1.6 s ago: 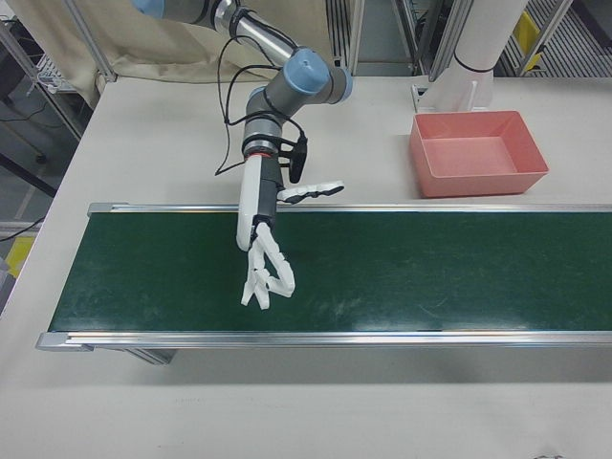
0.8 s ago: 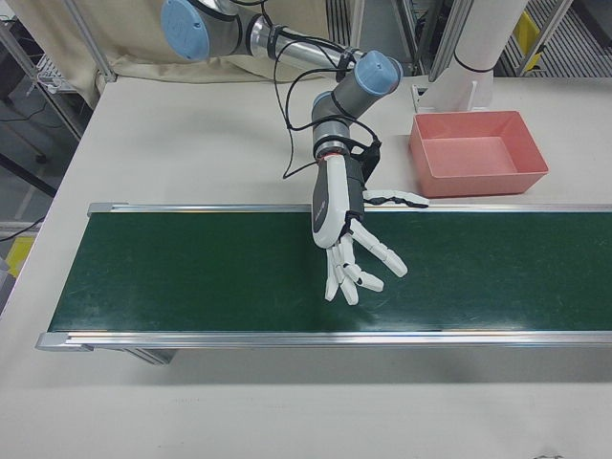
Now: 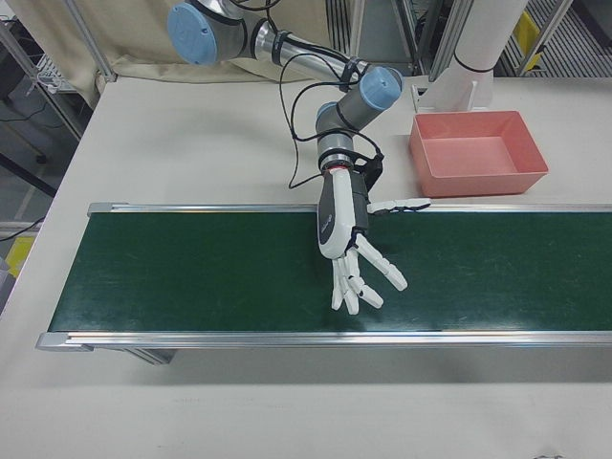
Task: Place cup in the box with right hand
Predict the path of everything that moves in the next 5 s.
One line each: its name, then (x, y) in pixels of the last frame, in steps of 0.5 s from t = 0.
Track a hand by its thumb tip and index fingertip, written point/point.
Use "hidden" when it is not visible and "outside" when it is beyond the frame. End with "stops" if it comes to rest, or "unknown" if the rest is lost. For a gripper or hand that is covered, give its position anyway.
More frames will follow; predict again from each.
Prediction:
blue plastic cup: hidden hidden hidden hidden hidden hidden hidden hidden (580, 248) (548, 248) (513, 248)
white five-fingered robot hand: (429, 202)/(404, 288) (429, 206)/(401, 289) (428, 210)/(397, 291) (427, 214)/(393, 293) (425, 215)/(391, 292) (422, 215)/(389, 291) (425, 213)/(395, 289) (429, 211)/(402, 287) (433, 209)/(409, 285) stops

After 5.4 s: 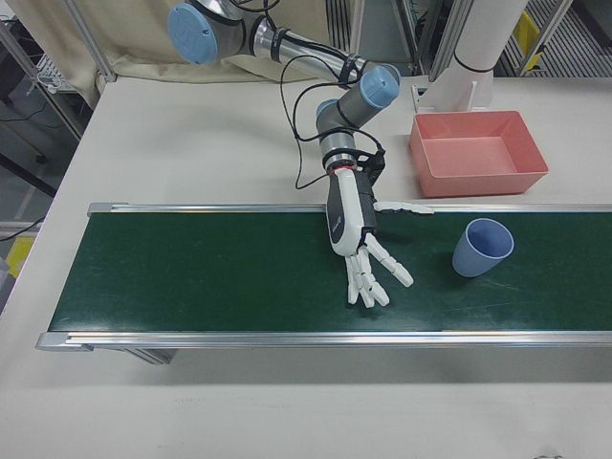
blue plastic cup: (483, 248) (447, 247) (413, 245) (399, 234) (430, 198) (460, 161) (484, 132) (487, 127) (490, 121) (496, 139) (499, 156)
white five-fingered robot hand: (433, 211)/(410, 284) (433, 212)/(411, 283) (431, 216)/(411, 282) (429, 219)/(414, 273) (458, 182)/(450, 235) (486, 145)/(486, 196) (507, 114)/(516, 165) (510, 98)/(523, 157) (512, 82)/(531, 149) (512, 69)/(538, 142) (493, 71)/(520, 156)

